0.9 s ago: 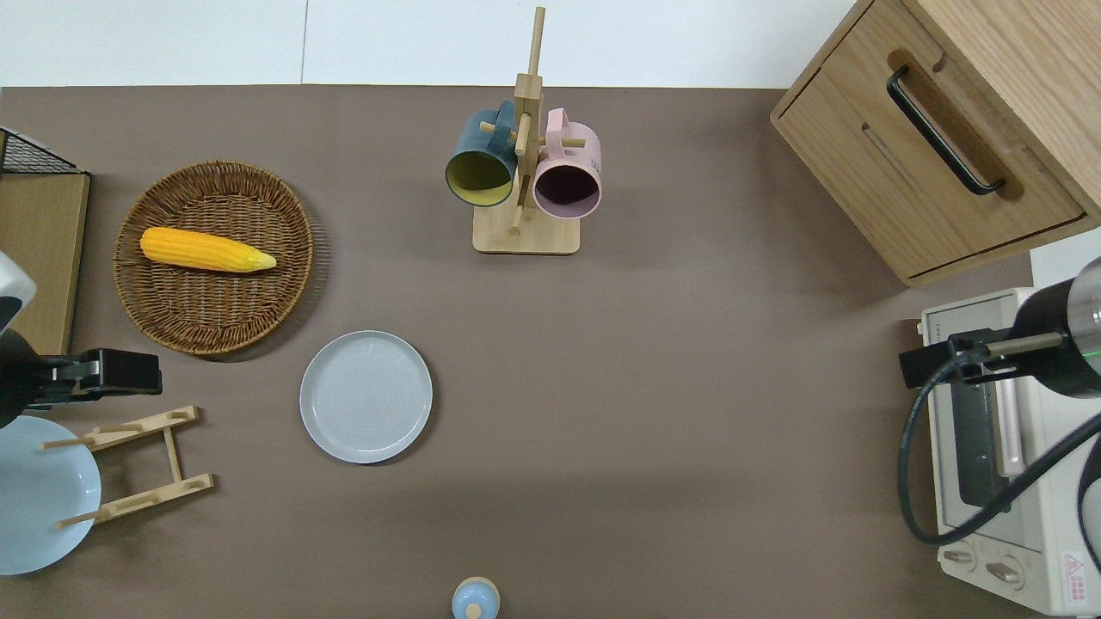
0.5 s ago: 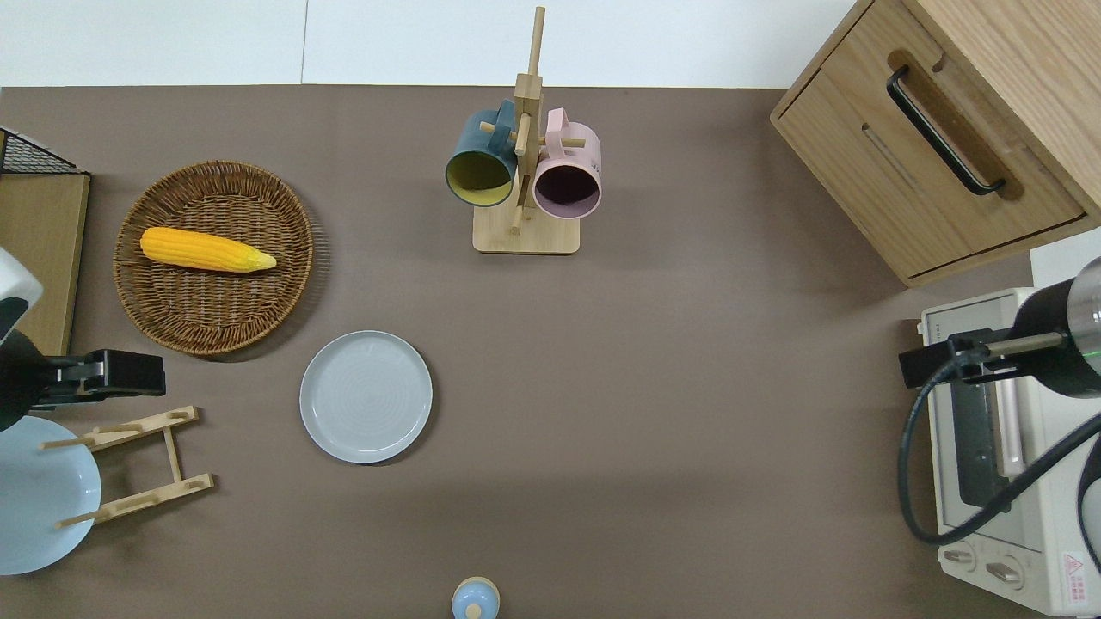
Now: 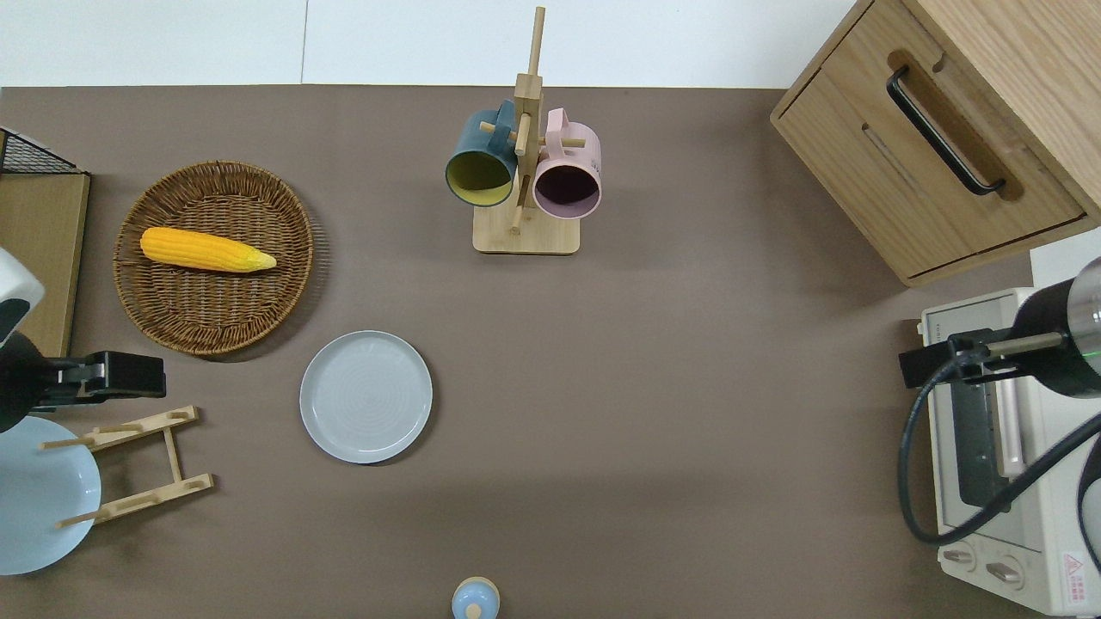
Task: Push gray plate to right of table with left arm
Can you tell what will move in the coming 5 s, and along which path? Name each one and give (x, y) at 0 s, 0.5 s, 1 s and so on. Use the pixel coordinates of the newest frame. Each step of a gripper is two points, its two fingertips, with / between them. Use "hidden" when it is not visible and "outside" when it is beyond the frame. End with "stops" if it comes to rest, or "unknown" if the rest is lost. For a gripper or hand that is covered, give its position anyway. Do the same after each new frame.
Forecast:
gray plate: (366, 397) (366, 397) (366, 397) (366, 397) (366, 397) (366, 397) (366, 397) (366, 397) (369, 398) (391, 400) (464, 407)
robot's left gripper: (160, 387)/(56, 402) (158, 388)/(54, 403) (151, 388)/(48, 404) (154, 394)/(52, 410) (177, 429)/(81, 444) (257, 425)/(182, 436) (301, 431)/(236, 443) (323, 418)/(273, 430) (312, 418)/(302, 421) (331, 417)/(329, 418) (401, 426)/(400, 426)

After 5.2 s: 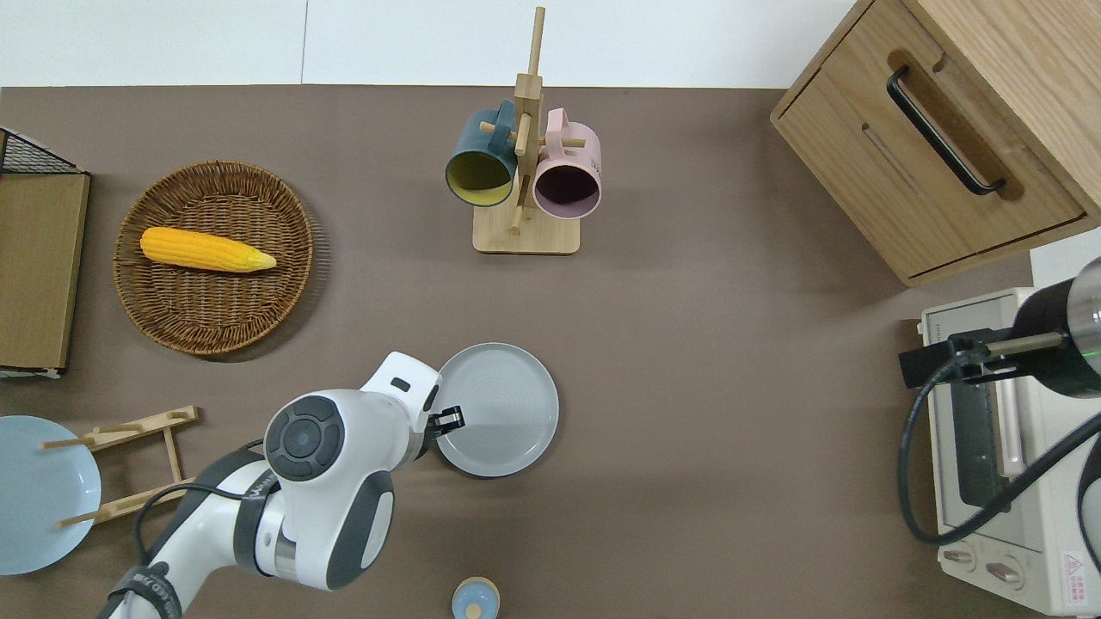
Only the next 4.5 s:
gray plate: (494, 409) (558, 414) (611, 423) (643, 424) stops
robot's left gripper: (437, 429)/(436, 430) (502, 435)/(501, 436) (559, 450)/(557, 451) (588, 449)/(587, 450) (609, 448)/(592, 456) (618, 442)/(562, 460) (560, 430)/(496, 444) (410, 387)/(340, 400) (274, 367)/(191, 383) (201, 377)/(103, 396)

